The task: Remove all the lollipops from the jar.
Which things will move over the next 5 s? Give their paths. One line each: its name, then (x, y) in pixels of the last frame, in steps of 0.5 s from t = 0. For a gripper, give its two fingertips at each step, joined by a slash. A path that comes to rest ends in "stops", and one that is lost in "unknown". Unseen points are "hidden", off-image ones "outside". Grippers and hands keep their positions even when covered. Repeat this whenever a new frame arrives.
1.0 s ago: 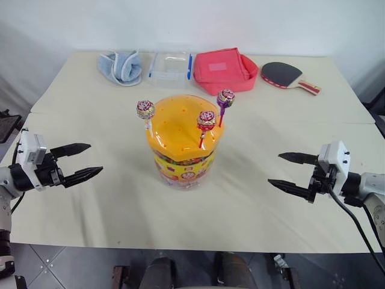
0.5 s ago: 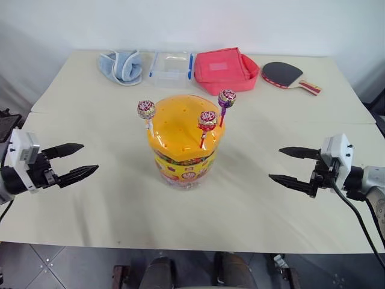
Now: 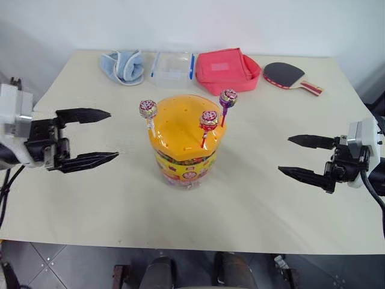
white lollipop: (149, 114) (153, 113) (158, 105) (153, 37) (91, 102) (68, 169) (68, 169) (65, 171) (63, 171) stops
purple lollipop: (227, 104) (232, 103) (235, 101) (230, 102) (227, 102) (232, 101) (232, 101) (226, 101) (225, 94) (223, 88) (242, 46)
red lollipop: (208, 125) (212, 124) (214, 120) (199, 117) (199, 119) (205, 118) (205, 118) (199, 118) (200, 116) (202, 115) (205, 114)
left gripper: (111, 115)/(119, 154) (162, 96)/(161, 137) (167, 109)/(167, 115) (162, 40)/(164, 45) (96, 103)/(96, 106) (76, 167)/(76, 170) (82, 138)/(83, 141) (107, 87)/(118, 108) (111, 97)/(114, 124) (114, 107)/(110, 140) (118, 110)/(111, 147)
right gripper: (288, 139)/(278, 167) (284, 132)/(272, 168) (293, 127)/(277, 162) (298, 122)/(282, 158) (283, 125)/(275, 166) (274, 124)/(267, 161) (279, 122)/(273, 160) (255, 118)/(246, 157) (239, 108)/(234, 133) (223, 98)/(221, 109) (235, 57)/(233, 61)

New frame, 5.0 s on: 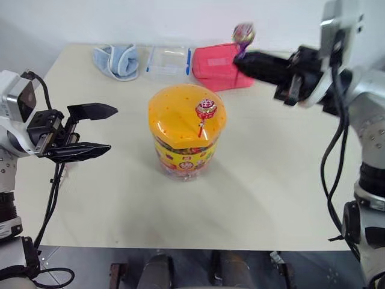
white lollipop: (61, 172) (61, 172) (61, 172) (61, 172) (61, 172) (61, 172) (61, 172) (61, 172) (55, 178) stops
purple lollipop: (242, 46) (298, 122) (298, 160) (295, 160) (292, 161) (291, 162) (291, 162) (293, 163) (288, 158) stops
red lollipop: (205, 114) (202, 114) (205, 114) (205, 114) (205, 114) (202, 114) (214, 104) (299, 63) (333, 132) (324, 154) (311, 143)
left gripper: (118, 110)/(111, 147) (112, 114)/(107, 149) (112, 117)/(106, 154) (114, 113)/(108, 149) (116, 108)/(110, 144) (118, 107)/(111, 143) (117, 109)/(111, 145) (114, 111)/(108, 146) (108, 120)/(109, 147) (101, 118)/(107, 143) (94, 107)/(103, 131)
right gripper: (235, 57)/(233, 61) (295, 127)/(294, 129) (297, 162)/(297, 164) (264, 144)/(260, 160) (230, 126)/(223, 156) (200, 116)/(194, 149) (202, 113)/(201, 117) (285, 74)/(284, 78) (325, 138)/(325, 140) (329, 159)/(321, 164) (331, 152)/(311, 161)

